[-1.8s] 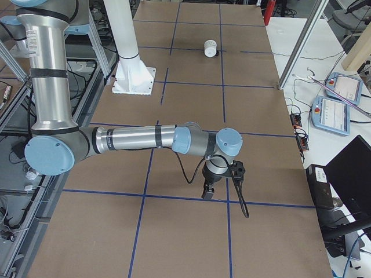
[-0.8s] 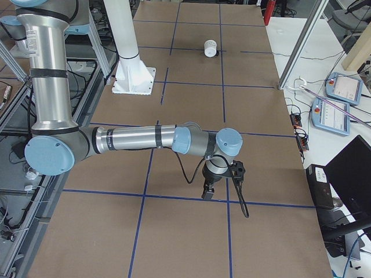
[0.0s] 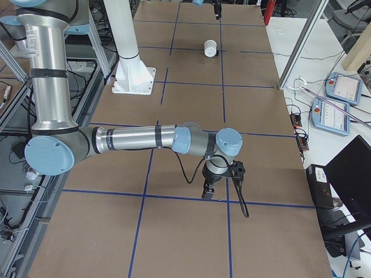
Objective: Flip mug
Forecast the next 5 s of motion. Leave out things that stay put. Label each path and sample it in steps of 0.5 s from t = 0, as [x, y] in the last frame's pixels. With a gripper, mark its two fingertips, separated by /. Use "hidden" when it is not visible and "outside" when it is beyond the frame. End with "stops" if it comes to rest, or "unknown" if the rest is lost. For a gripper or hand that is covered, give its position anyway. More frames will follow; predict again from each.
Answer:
robot's left gripper: [217, 20]/[215, 22] [214, 29]/[214, 30] [209, 38]/[211, 36] [208, 42]/[211, 39] [209, 44]/[212, 39] [208, 46]/[211, 41] [208, 48]/[211, 44] [211, 48]/[211, 48] [209, 49]/[210, 48] [211, 49]/[212, 48] [216, 52]/[217, 52]

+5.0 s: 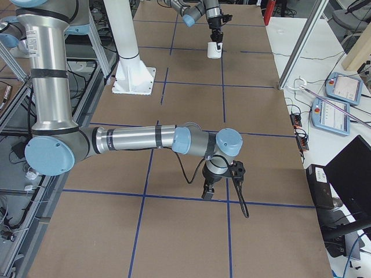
white mug with black handle: [214, 50] [213, 60] [210, 68] [207, 72] [203, 76] [202, 78] stops
robot's left gripper: [216, 52]/[217, 52] [214, 64]/[214, 64] [209, 73]/[209, 74] [203, 78]/[203, 79] [201, 82]/[200, 82] [200, 80]/[199, 85] [202, 74]/[200, 83] [211, 58]/[209, 67] [226, 30]/[222, 38] [234, 8]/[229, 15] outside/[227, 5]

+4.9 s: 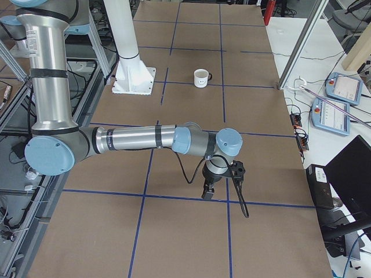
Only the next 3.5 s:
robot's left gripper: [233, 1]/[227, 7] outside/[224, 0] outside outside outside outside stops

